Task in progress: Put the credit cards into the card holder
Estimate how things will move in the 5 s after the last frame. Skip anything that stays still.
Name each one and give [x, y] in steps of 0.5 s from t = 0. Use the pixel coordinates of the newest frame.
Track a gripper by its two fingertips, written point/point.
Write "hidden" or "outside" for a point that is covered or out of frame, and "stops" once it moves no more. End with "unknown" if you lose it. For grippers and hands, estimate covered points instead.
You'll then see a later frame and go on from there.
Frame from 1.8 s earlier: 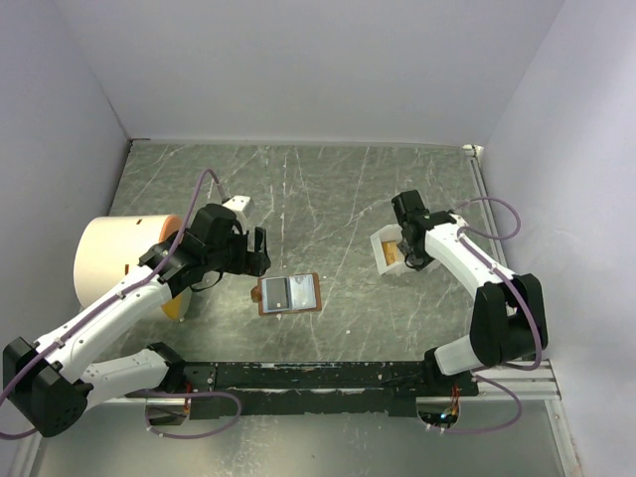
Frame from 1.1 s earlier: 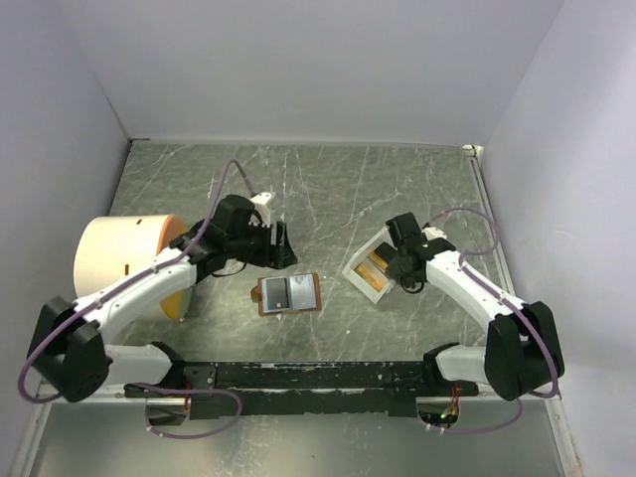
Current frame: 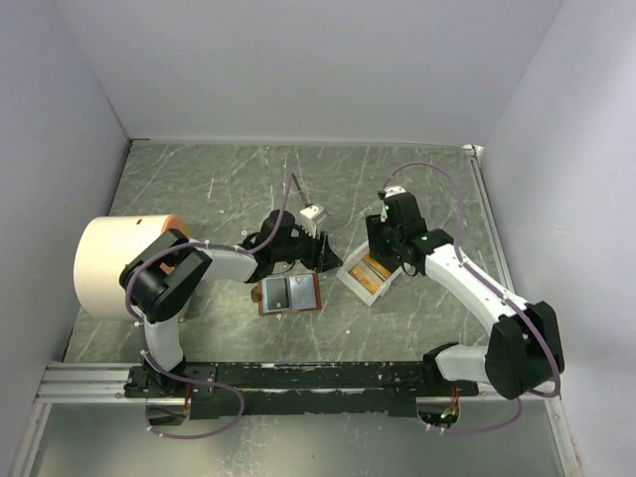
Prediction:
white card tray: [376, 267] [376, 267] [376, 267] [375, 262] [374, 258] [373, 256] [372, 254] [371, 253] [370, 251] stops
black credit card: [382, 259] hidden hidden hidden hidden hidden hidden [369, 249] stops
robot's left gripper: [334, 257]/[343, 264] [340, 262]/[347, 267] stops
robot's right gripper: [371, 247]/[391, 244] [365, 263]/[382, 253] [367, 266]/[384, 254] [367, 269]/[383, 256] [366, 263]/[377, 252] [375, 257]/[385, 246] [375, 247]/[384, 238] [377, 239]/[384, 233] [372, 234]/[377, 229] [373, 233]/[374, 233] [372, 233]/[373, 232]

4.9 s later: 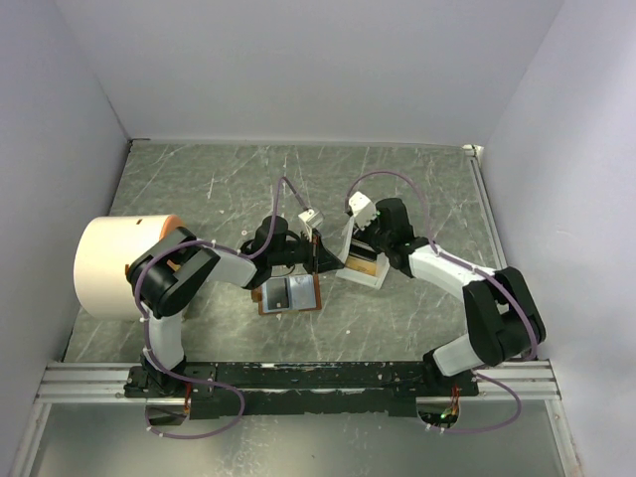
robot's left gripper: [342, 265]/[342, 265] [342, 265]/[342, 265] [339, 258]/[344, 262] [333, 241]/[340, 246] [311, 239]/[320, 241] [310, 238]/[319, 240] [310, 239]/[319, 241] [310, 239]/[319, 241] [310, 240]/[319, 242] [312, 240]/[321, 240] [324, 229]/[333, 228]
robot's right gripper: [371, 233]/[372, 232] [373, 236]/[374, 235] [374, 236]/[375, 236] [362, 233]/[368, 231] [350, 257]/[366, 249] [347, 259]/[370, 245] [353, 259]/[370, 250] [356, 257]/[371, 250] [360, 248]/[375, 240] [362, 239]/[378, 232] [357, 242]/[372, 232]

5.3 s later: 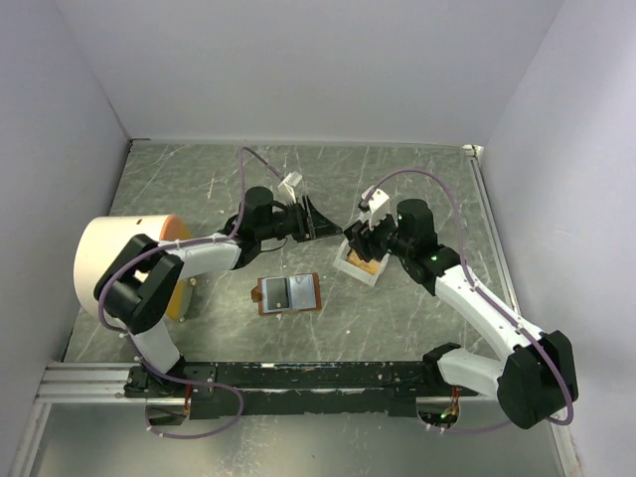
robot's left gripper: [333, 233]/[341, 231] [343, 234]/[346, 232] [345, 236]/[345, 235] [341, 240]/[343, 238] [338, 239]/[340, 239] [338, 240]/[340, 241] [338, 242]/[341, 242] [342, 237]/[345, 237] [343, 239]/[346, 239] [339, 242]/[343, 242] [344, 242]/[348, 242]
robot's right gripper: [351, 242]/[364, 229] [347, 246]/[359, 233] [349, 247]/[362, 234] [349, 247]/[362, 236] [348, 248]/[361, 237] [346, 249]/[358, 239] [352, 245]/[365, 235] [351, 245]/[363, 235] [353, 245]/[366, 235] [358, 251]/[371, 243] [354, 252]/[367, 243]

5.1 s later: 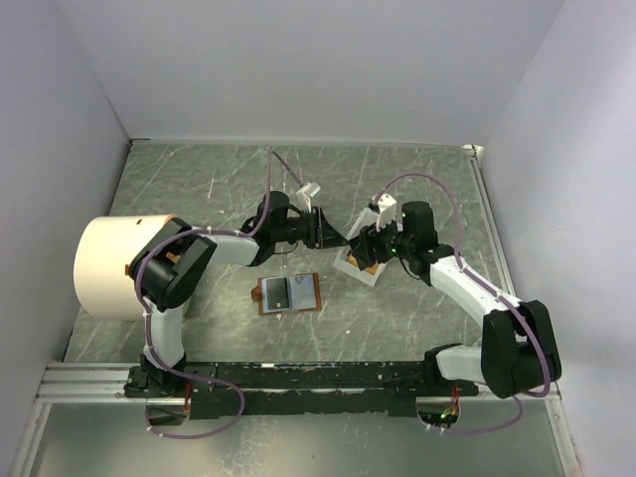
black credit card: [360, 251] [360, 251] [360, 251] [360, 251] [361, 249] [361, 250] [361, 251] [362, 252] [363, 252] [357, 252] [335, 255]
robot's left gripper: [344, 244]/[348, 244] [346, 243]/[349, 244] [346, 243]/[349, 243] [346, 242]/[350, 242] [347, 241]/[350, 241] [346, 241]/[350, 241] [346, 243]/[350, 242] [346, 244]/[349, 243] [346, 247]/[350, 246] [338, 245]/[341, 244] [320, 228]/[326, 229]
robot's right gripper: [354, 252]/[366, 243] [354, 251]/[366, 243] [354, 251]/[366, 242] [354, 250]/[366, 242] [354, 249]/[367, 241] [356, 248]/[368, 239] [355, 249]/[368, 241] [356, 251]/[368, 242] [356, 253]/[369, 243] [352, 252]/[364, 243] [326, 250]/[337, 242]

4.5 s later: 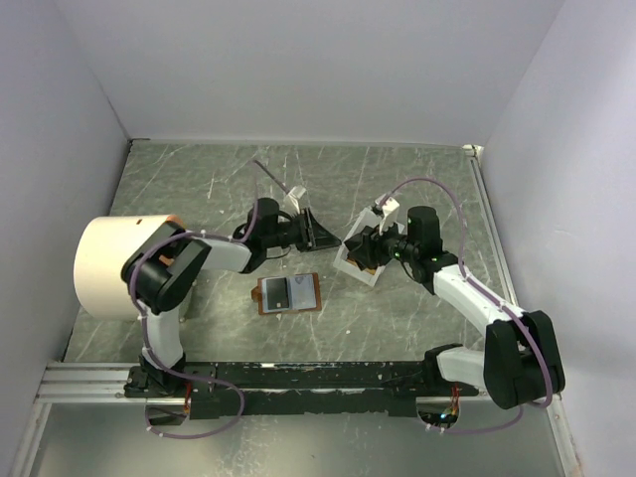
black credit card: [357, 252] [334, 255] [311, 257] [307, 256] [304, 255] [289, 263] [273, 273] [273, 281] [277, 285] [281, 285] [282, 290]
robot's left gripper: [337, 244]/[340, 243] [319, 229]/[325, 230] [297, 240]/[308, 241] [290, 245]/[302, 245] [298, 246]/[298, 246] [292, 251]/[292, 251] [266, 262]/[266, 262] [264, 276]/[264, 276] [272, 276]/[272, 276] [278, 278]/[278, 278] [277, 282]/[277, 282]
robot's right gripper: [352, 252]/[363, 243] [323, 251]/[334, 243] [304, 254]/[317, 247] [302, 251]/[315, 244] [296, 254]/[309, 246] [290, 258]/[316, 247] [297, 264]/[322, 259] [302, 272]/[305, 272] [305, 279]/[309, 278] [308, 279]/[311, 278] [309, 282]/[312, 281]

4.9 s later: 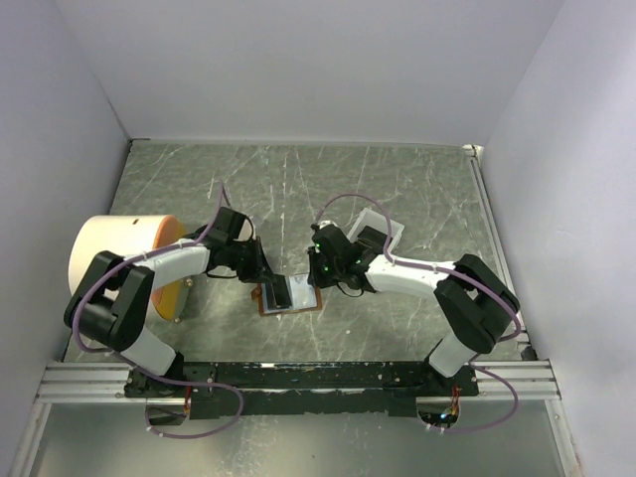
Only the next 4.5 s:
robot's left gripper: [276, 281]/[276, 281] [281, 283]/[281, 283] [282, 283]/[282, 283] [284, 283]/[284, 283] stops
robot's right gripper: [309, 281]/[312, 280] [311, 287]/[315, 286] [314, 289]/[320, 288] [317, 292]/[323, 292] stops

